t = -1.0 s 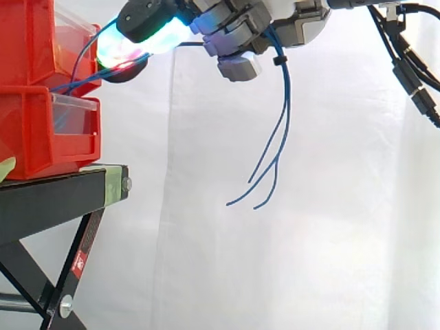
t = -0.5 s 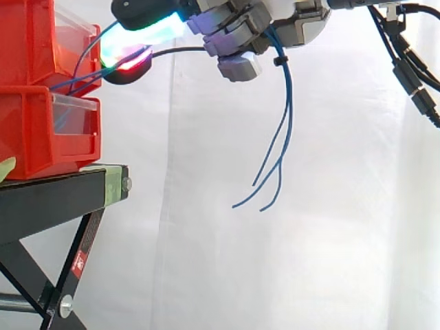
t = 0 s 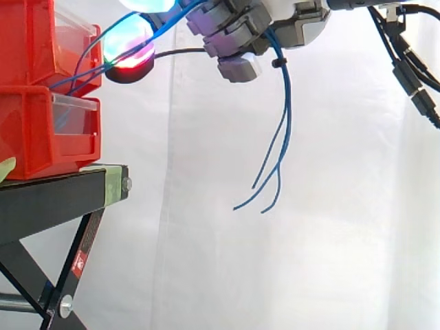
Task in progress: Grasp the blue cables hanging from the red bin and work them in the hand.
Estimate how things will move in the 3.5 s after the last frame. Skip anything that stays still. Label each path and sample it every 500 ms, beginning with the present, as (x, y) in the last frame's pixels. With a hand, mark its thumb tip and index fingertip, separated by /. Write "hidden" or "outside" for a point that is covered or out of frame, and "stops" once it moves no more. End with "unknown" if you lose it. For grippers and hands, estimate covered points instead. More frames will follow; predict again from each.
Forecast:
five-fingered robot hand: (128, 41)/(143, 1) (130, 33)/(143, 0) (134, 30)/(146, 0) (132, 24)/(143, 0) (130, 19)/(140, 0) (133, 25)/(138, 3) (140, 42)/(137, 10) (142, 46)/(139, 15)

